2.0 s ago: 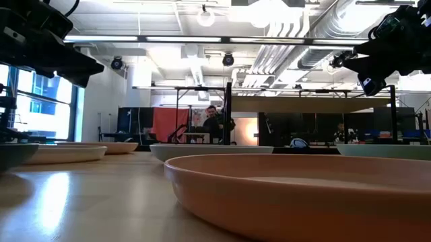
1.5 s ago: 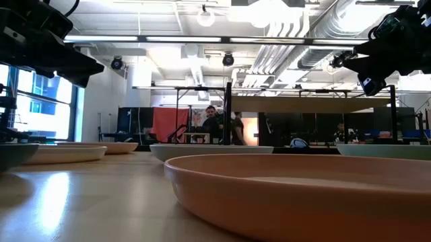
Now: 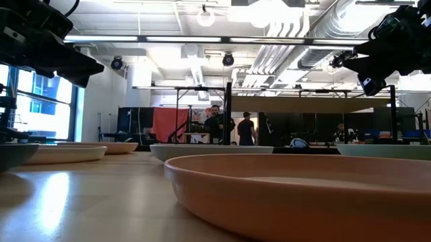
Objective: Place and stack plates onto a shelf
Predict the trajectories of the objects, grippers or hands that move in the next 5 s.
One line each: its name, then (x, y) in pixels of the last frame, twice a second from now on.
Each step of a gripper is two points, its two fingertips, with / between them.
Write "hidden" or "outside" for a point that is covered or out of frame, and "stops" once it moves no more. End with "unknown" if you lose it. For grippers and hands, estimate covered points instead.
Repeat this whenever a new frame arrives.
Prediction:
robot's left gripper: (102, 68)/(95, 64) (102, 69)/(96, 64) (104, 69)/(100, 62) (110, 70)/(109, 61) (113, 69)/(112, 60) (116, 31)/(114, 22) (121, 15)/(120, 6) (131, 30)/(131, 22) stops
robot's right gripper: (355, 52)/(345, 63) (355, 52)/(345, 63) (355, 52)/(345, 63) (354, 50)/(345, 63) (348, 44)/(340, 57) outside (345, 0)/(342, 14) (346, 71)/(350, 84) (345, 117)/(352, 125) (342, 141)/(350, 146) (351, 158)/(359, 161)

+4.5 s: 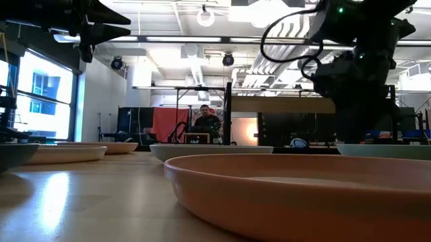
green plate: (400, 153) (398, 150) (392, 147) (383, 144) (368, 143) (359, 152) (359, 153) (359, 153) (359, 152) (360, 151) (358, 137)
robot's left gripper: (131, 30)/(131, 23) (131, 31)/(131, 23) (131, 31)/(131, 23) (131, 32)/(131, 24) (131, 32)/(131, 24) (130, 40)/(130, 33) (130, 40)/(130, 33) (130, 41)/(130, 34) stops
robot's right gripper: (342, 141)/(350, 146) (351, 158)/(359, 161) (357, 159)/(358, 159) (349, 136)/(349, 136) (320, 96)/(320, 96) (317, 78)/(317, 78) (312, 76)/(315, 80) (322, 128)/(329, 130) (331, 156)/(337, 155) (337, 163)/(338, 162) (333, 133)/(333, 133)

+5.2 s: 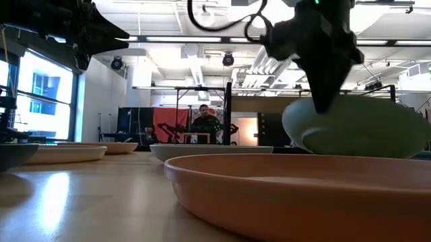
green plate: (356, 128) (337, 87) (308, 39) (289, 46) (298, 62) (315, 83) (322, 87) (326, 88) (327, 90) stops
robot's left gripper: (129, 44)/(130, 37) (129, 46)/(129, 39) (128, 44)/(129, 37) (128, 45)/(128, 37) (127, 48)/(128, 41) (127, 52)/(128, 46) (127, 52)/(128, 46) (127, 52)/(128, 46) (127, 52)/(128, 46) (127, 52)/(128, 46) (127, 34)/(126, 27)
robot's right gripper: (323, 112)/(323, 112) (299, 61)/(299, 61) (278, 18)/(278, 18) (269, 35)/(269, 35) (283, 63)/(283, 63) (298, 82)/(298, 82) (302, 87)/(302, 87) (304, 90)/(304, 90) (304, 90)/(304, 90) (295, 84)/(300, 85) (266, 41)/(271, 44)

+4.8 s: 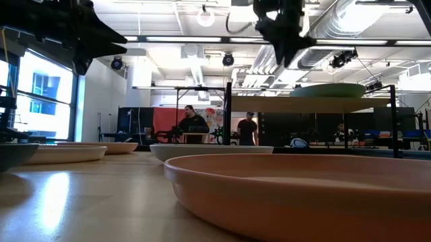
grey plate: (211, 153) (211, 153) (211, 153) (211, 153) (211, 153) (212, 153) (212, 153) (211, 153) (208, 143) (209, 119) (223, 79)
robot's left gripper: (127, 49)/(127, 42) (128, 19)/(126, 13) (144, 32)/(140, 29) (161, 68)/(155, 68) (168, 100)/(160, 103) (161, 127)/(151, 133) (164, 146)/(154, 152) (163, 158)/(154, 163) (164, 149)/(164, 149) (165, 124)/(164, 124) (184, 82)/(184, 82)
robot's right gripper: (278, 64)/(283, 66) (257, 18)/(262, 23) outside outside outside outside outside outside outside outside (257, 1)/(267, 8)

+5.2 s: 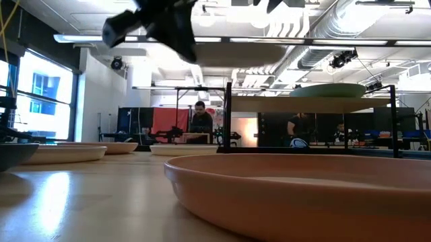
grey plate: (234, 54) (242, 28) (243, 24) (242, 25) (242, 22) (242, 22) (241, 20) (241, 23) (247, 34) (260, 34) (278, 32)
robot's left gripper: (197, 58)/(197, 58) (209, 30)/(209, 31) (209, 29)/(209, 29) (206, 33)/(206, 33) (206, 31)/(206, 31) (209, 30)/(209, 30) (212, 32)/(210, 34) (217, 32)/(212, 37) (207, 37)/(202, 43) (207, 37)/(203, 43) (205, 48)/(203, 54)
robot's right gripper: (257, 7)/(267, 14) (258, 9)/(267, 17) (259, 11)/(266, 16) (258, 9)/(265, 15) (258, 16)/(265, 21) (261, 18)/(263, 20) (262, 19)/(262, 19) (266, 31)/(266, 31) (271, 37)/(271, 37) (279, 31)/(279, 31) (296, 22)/(296, 22)

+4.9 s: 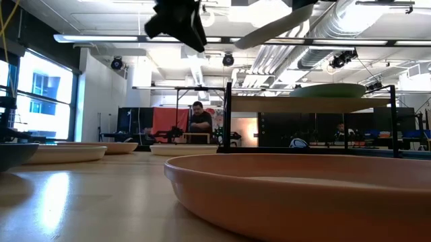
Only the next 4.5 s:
grey plate: (275, 28) (292, 47) (311, 60) (325, 68) (325, 81) (323, 85) (323, 88) stops
robot's left gripper: (205, 44)/(203, 50) (201, 59)/(200, 64) (197, 65)/(196, 70) (196, 70)/(196, 75) (195, 74)/(195, 78) (194, 74)/(194, 78) (195, 74)/(194, 78) (184, 89)/(184, 91) (150, 114)/(152, 116) (127, 130)/(129, 132)
robot's right gripper: (293, 23)/(293, 23) (310, 40)/(310, 40) (335, 55)/(335, 55) (358, 64)/(358, 64) (359, 78)/(359, 78) (356, 82)/(357, 82) (350, 75)/(357, 78) (315, 45)/(320, 51) (298, 19)/(300, 27) (298, 19)/(300, 27)

